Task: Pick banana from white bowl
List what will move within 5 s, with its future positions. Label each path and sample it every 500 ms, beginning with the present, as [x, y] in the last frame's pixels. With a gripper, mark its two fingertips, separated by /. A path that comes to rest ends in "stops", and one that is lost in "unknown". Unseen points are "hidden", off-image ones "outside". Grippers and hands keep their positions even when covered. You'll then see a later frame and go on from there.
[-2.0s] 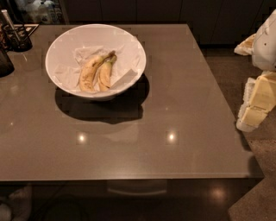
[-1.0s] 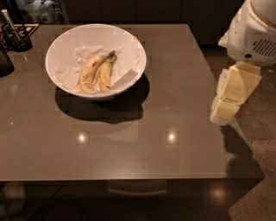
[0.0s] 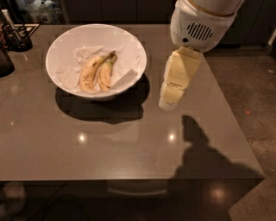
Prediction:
robot gripper with beige fingers: [166, 107]/[176, 36] [146, 98]/[158, 34] [133, 93]/[147, 35] [117, 85]/[137, 36] [102, 79]/[128, 37] [94, 77]/[123, 39] [85, 77]/[122, 46] [83, 79]/[122, 50] [85, 78]/[122, 55] [90, 78]/[118, 64] [99, 78]/[108, 75]

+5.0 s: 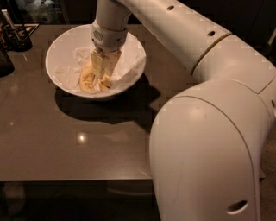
yellow banana with green stem: [106, 74] [106, 74] [106, 74] [106, 74] [106, 74] [106, 74] [105, 73] [104, 73] [107, 71] [107, 63] [106, 60]
robot gripper with beige fingers: [99, 78]/[108, 75] [97, 80]/[110, 74] [95, 82]/[114, 74] [94, 84]/[116, 74] [95, 85]/[116, 77] [94, 87]/[114, 79] [97, 86]/[110, 81] [97, 87]/[109, 81] [101, 82]/[112, 76] [104, 74]/[113, 70] [104, 71]/[112, 66]

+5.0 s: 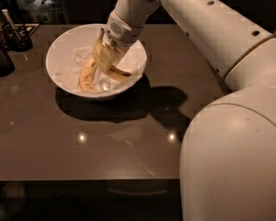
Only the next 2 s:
yellow banana with green stem: [106, 60] [104, 56] [103, 54] [104, 62] [109, 70]
robot gripper with beige fingers: [104, 71]/[112, 66] [100, 66]/[109, 62] [97, 65]/[107, 60] [98, 73]/[108, 68] [103, 81]/[113, 75]

